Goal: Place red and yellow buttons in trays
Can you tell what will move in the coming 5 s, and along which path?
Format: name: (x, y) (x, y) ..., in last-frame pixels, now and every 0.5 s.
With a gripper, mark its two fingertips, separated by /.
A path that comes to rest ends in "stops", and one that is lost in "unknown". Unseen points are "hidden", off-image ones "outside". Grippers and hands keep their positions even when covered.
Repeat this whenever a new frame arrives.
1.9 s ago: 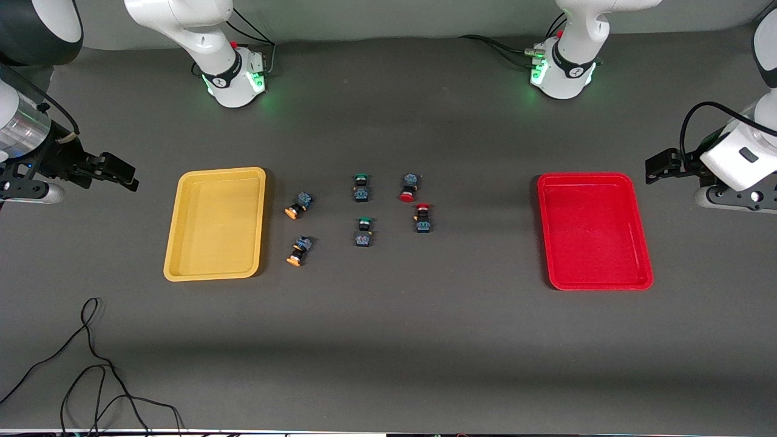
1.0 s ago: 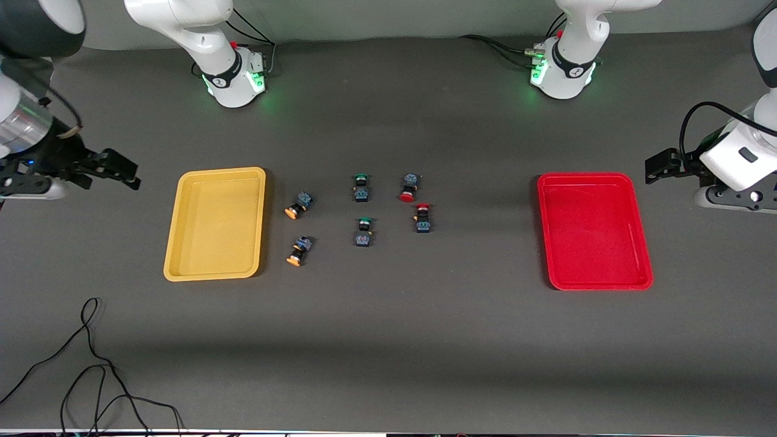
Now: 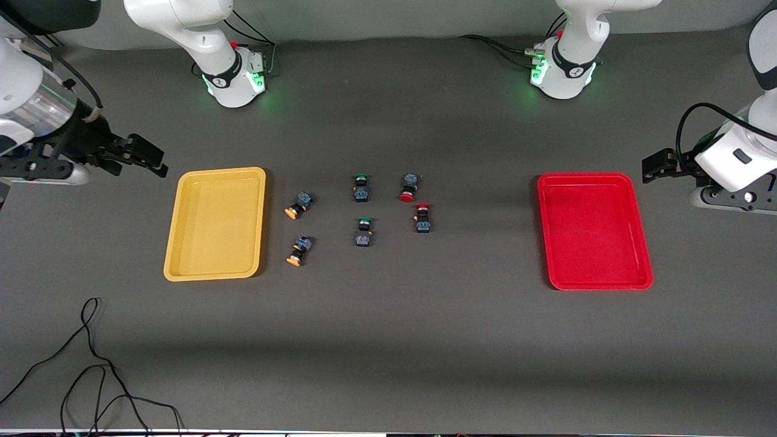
yellow push button: (299, 205) (299, 205) (299, 205) (299, 205) (299, 205) (298, 206) (278, 200) (234, 191) (211, 191) (213, 198) (216, 200)
robot's left gripper: (646, 179)/(696, 183) (640, 178)/(688, 183) (564, 176)/(608, 177) (472, 165)/(512, 167) (410, 154)/(446, 159) (393, 174)/(426, 179) (397, 187)/(427, 191) (399, 186)/(426, 190) (404, 190)/(417, 190) (423, 193)/(439, 190) (527, 211)/(544, 205)
robot's right gripper: (123, 172)/(165, 174) (199, 176)/(235, 188) (248, 184)/(277, 198) (276, 193)/(300, 209) (288, 195)/(310, 211) (293, 201)/(305, 210) (283, 202)/(293, 210) (217, 183)/(227, 192) (200, 189)/(208, 197) (205, 192)/(215, 201) (199, 190)/(218, 209)

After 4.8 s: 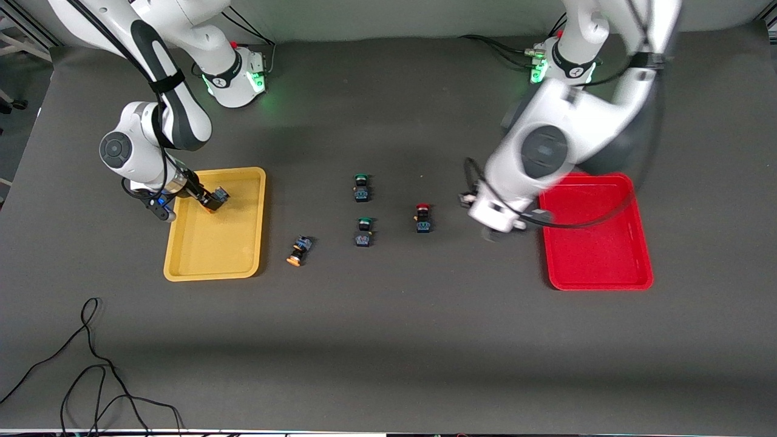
yellow push button: (299, 251) (299, 251) (299, 251) (299, 251) (299, 251) (293, 252) (279, 253) (237, 249) (196, 240) (209, 238) (220, 240)
red push button: (422, 218) (422, 218) (422, 218) (422, 218) (422, 218) (422, 218) hidden hidden hidden hidden (589, 221)
robot's left gripper: (475, 202)/(491, 197) (581, 219)/(597, 214) (572, 224)/(586, 222) (570, 228)/(602, 225) (565, 225)/(604, 224) (448, 209)/(484, 208) (403, 223)/(436, 222) (405, 227)/(436, 224) (415, 223)/(429, 221) (468, 228)/(484, 224) (618, 219)/(634, 216)
robot's right gripper: (202, 189)/(218, 204) (199, 201)/(220, 219) (193, 221)/(220, 238) (252, 240)/(281, 256) (281, 249)/(308, 262) (292, 249)/(310, 258) (293, 253)/(302, 258) (226, 248)/(235, 256) (185, 240)/(192, 247) (209, 237)/(215, 243) (206, 235)/(221, 248)

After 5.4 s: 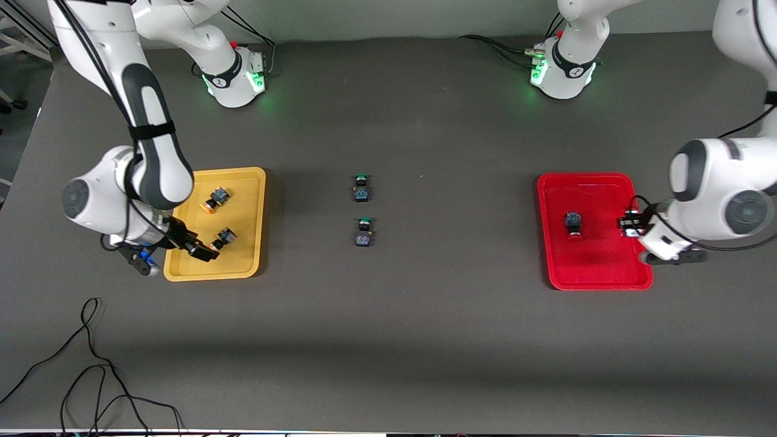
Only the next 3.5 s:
robot's left gripper: (620, 223)/(635, 221) (609, 224)/(631, 223) (651, 220)/(692, 220) (686, 180)/(735, 182) (644, 165)/(695, 171) stops
robot's right gripper: (195, 238)/(215, 255) (169, 234)/(192, 249) (121, 213)/(149, 224) (99, 189)/(135, 196) (90, 182)/(130, 186) (85, 172)/(129, 173) (88, 172)/(132, 173) (95, 169)/(138, 171)

